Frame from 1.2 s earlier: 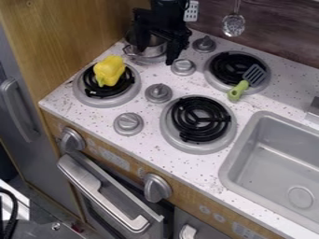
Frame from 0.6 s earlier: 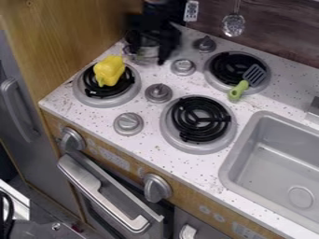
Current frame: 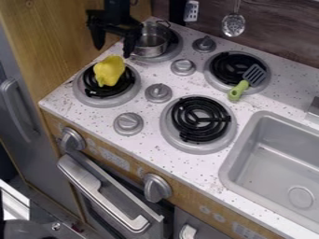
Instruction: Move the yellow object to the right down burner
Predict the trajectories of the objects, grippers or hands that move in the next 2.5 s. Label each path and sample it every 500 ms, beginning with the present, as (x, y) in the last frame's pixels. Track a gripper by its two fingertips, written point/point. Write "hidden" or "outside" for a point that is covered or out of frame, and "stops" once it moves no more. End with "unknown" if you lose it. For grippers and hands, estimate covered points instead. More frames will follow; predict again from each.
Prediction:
yellow bell pepper: (109, 71) (109, 71) (112, 72) (124, 70) (177, 92) (202, 109)
black gripper: (99, 49)/(126, 58) (91, 64)/(118, 71) (97, 67)/(124, 75) (113, 67)/(139, 75) (166, 88)/(191, 101) (189, 104)/(214, 119)

